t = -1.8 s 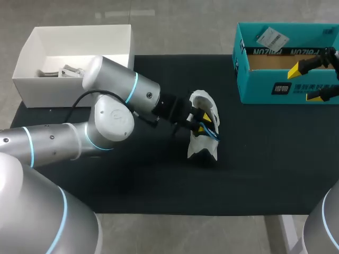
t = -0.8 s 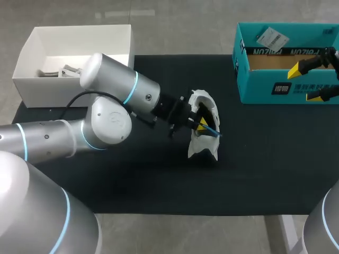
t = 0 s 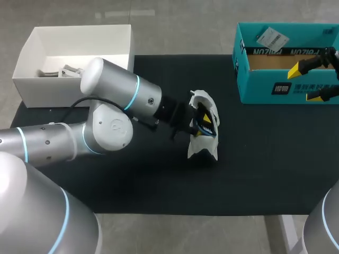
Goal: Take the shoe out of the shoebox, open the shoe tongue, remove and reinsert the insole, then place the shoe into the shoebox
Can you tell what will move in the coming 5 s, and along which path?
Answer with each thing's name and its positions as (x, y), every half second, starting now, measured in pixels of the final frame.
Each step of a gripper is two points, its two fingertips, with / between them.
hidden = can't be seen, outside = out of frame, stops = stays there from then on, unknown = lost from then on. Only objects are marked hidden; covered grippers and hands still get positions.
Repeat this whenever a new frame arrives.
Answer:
robot's left gripper: (209, 124)/(205, 132) (205, 131)/(204, 132) (207, 130)/(207, 131) (206, 120)/(201, 132) (204, 133)/(204, 133) (207, 127)/(204, 134) (204, 123)/(202, 128) (199, 128)/(199, 128) (195, 129)/(195, 129) (203, 130)/(203, 130) (202, 140)/(202, 140)

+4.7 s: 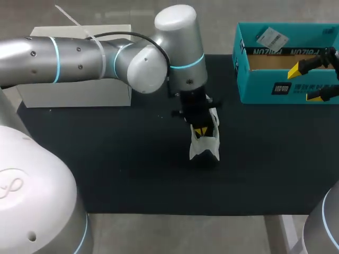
robot's left gripper: (203, 132)/(203, 132) (204, 142)/(204, 142) (206, 144)/(206, 144) (209, 134)/(209, 134) (204, 123)/(204, 123) (205, 121)/(205, 121) (212, 121)/(197, 123) (216, 116)/(191, 120) (205, 108)/(194, 111) (197, 105)/(197, 105) (198, 113)/(198, 113)

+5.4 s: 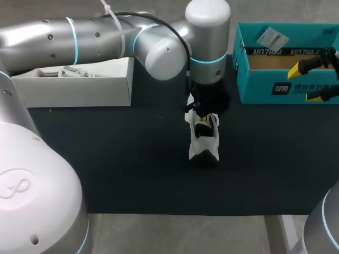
white sneaker with black heel and logo: (203, 128) (203, 128) (203, 128) (203, 128) (203, 128) (203, 128) (203, 124) (204, 111) (206, 93) (207, 79) (186, 58)
robot's left gripper: (204, 120)/(204, 120) (205, 120)/(205, 120) (204, 122)/(203, 123) (202, 130)/(202, 148) (201, 139)/(202, 163) (206, 146)/(206, 164) (208, 156)/(208, 159) (212, 141)/(212, 145) (211, 113)/(211, 117) (209, 109)/(210, 113) (188, 88)/(188, 92)

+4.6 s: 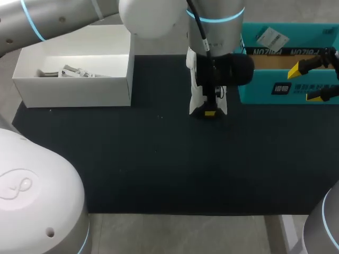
white sneaker with black heel and logo: (207, 78) (179, 53) (145, 35) (115, 28) (91, 19) (88, 15) (75, 10) (64, 9) (53, 9) (55, 11) (65, 15)
robot's left gripper: (210, 110)/(210, 113) (180, 84)/(180, 87) (145, 66)/(145, 69) (107, 48)/(107, 50) (80, 37)/(79, 39) (78, 34)/(77, 36) (67, 29)/(66, 31) (49, 23)/(48, 25) (37, 20)/(36, 22) (32, 25)/(29, 26) (32, 26)/(28, 27)

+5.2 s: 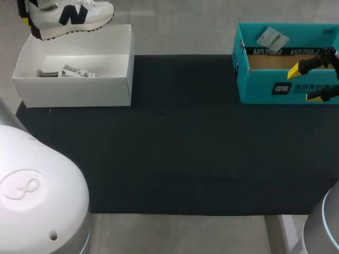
white sneaker with black heel and logo: (69, 16) (68, 16) (66, 15) (67, 25) (72, 40) (77, 51) (80, 57) (82, 61) stops
robot's left gripper: (33, 25)/(30, 26) (26, 18)/(22, 18) (31, 18)/(27, 18) (30, 30)/(26, 30) (37, 41)/(34, 41) (43, 51)/(39, 51) (47, 62)/(43, 62) (53, 63)/(40, 63) (56, 42)/(34, 46) (46, 17)/(26, 27) (40, 11)/(25, 25)

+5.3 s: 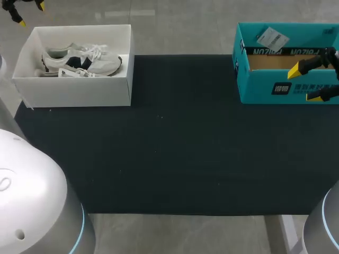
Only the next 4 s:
robot's left gripper: (40, 11)/(25, 25) (32, 20)/(11, 32) (34, 34)/(11, 41) (40, 35)/(16, 43) (47, 59)/(22, 64) (47, 68)/(22, 68) (50, 75)/(26, 75) (49, 80)/(31, 79) (43, 80)/(39, 80)

